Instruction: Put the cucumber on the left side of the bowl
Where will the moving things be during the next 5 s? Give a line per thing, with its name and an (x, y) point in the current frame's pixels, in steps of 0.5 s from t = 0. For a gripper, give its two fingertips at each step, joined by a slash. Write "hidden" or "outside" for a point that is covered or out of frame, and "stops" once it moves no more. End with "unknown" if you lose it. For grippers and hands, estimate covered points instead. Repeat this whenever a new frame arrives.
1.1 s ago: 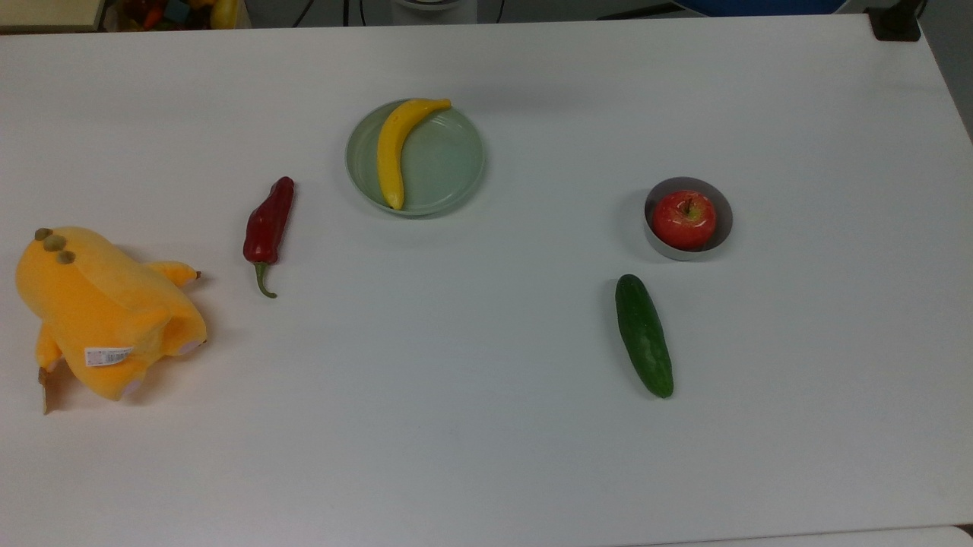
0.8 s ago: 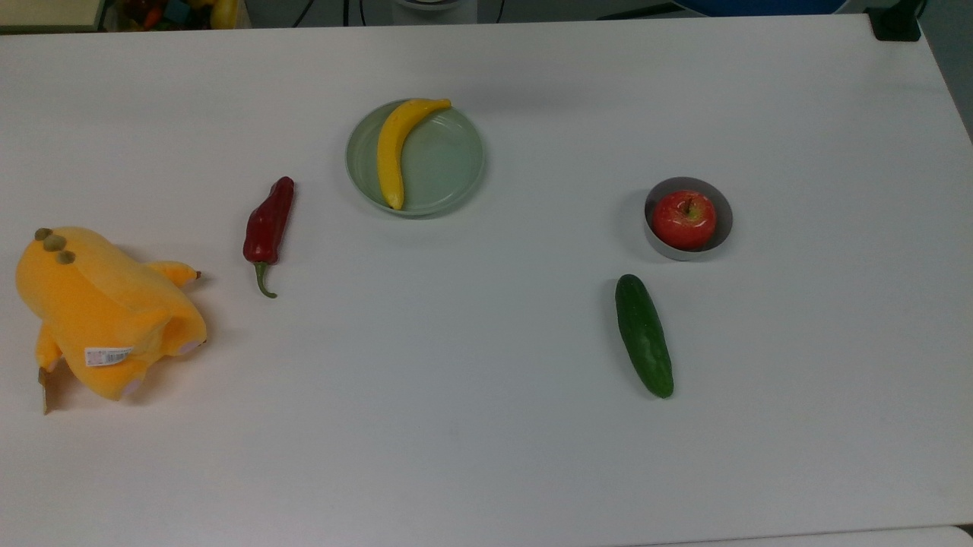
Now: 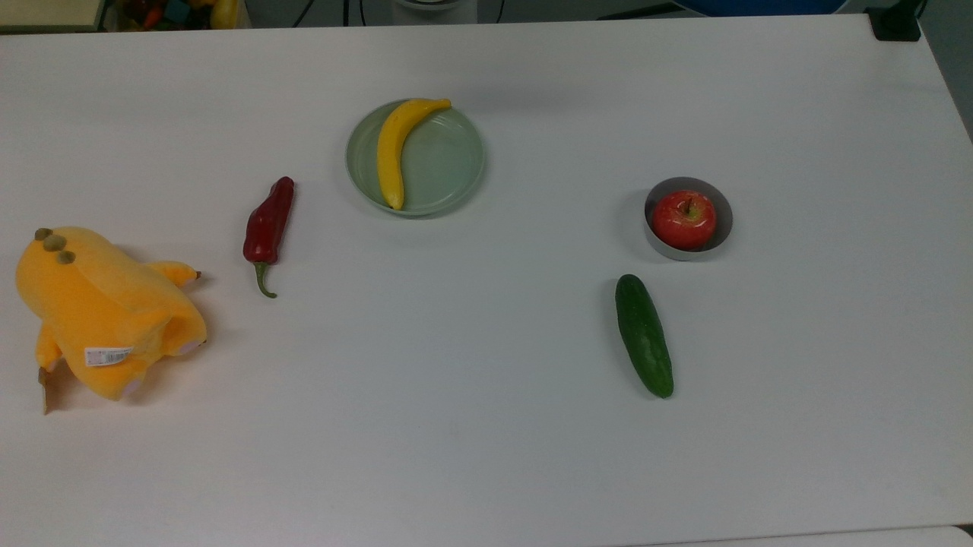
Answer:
green cucumber: (643, 336) (643, 336) (643, 336) (643, 336) (643, 336) (643, 336) (641, 336) (634, 338) (644, 329) (689, 278) (751, 204)
black two-finger gripper: outside outside (405, 51)/(498, 37) (503, 156)/(593, 143) (574, 248)/(659, 240) (596, 311)/(674, 303) (595, 329)/(666, 322) (601, 335)/(654, 327) (620, 324)/(660, 318) (662, 269)/(706, 264) (723, 193)/(768, 189)

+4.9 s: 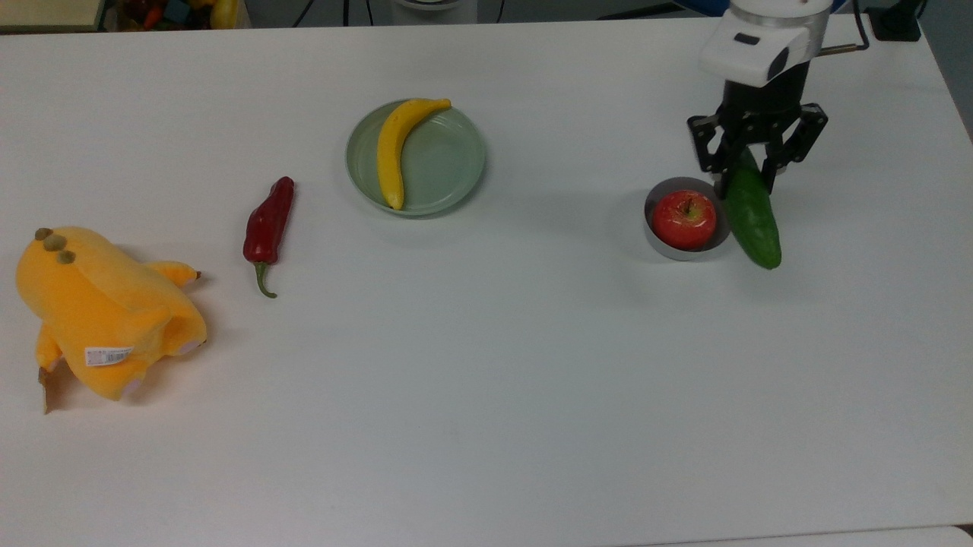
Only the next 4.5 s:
green cucumber: (750, 208) (756, 188) (750, 197) stops
black two-finger gripper: (721, 198)/(766, 193) (732, 177)/(773, 174) (729, 187)/(766, 184) (729, 187)/(766, 185) (723, 187)/(766, 186) (717, 170)/(787, 171) (698, 96)/(778, 106) outside outside outside

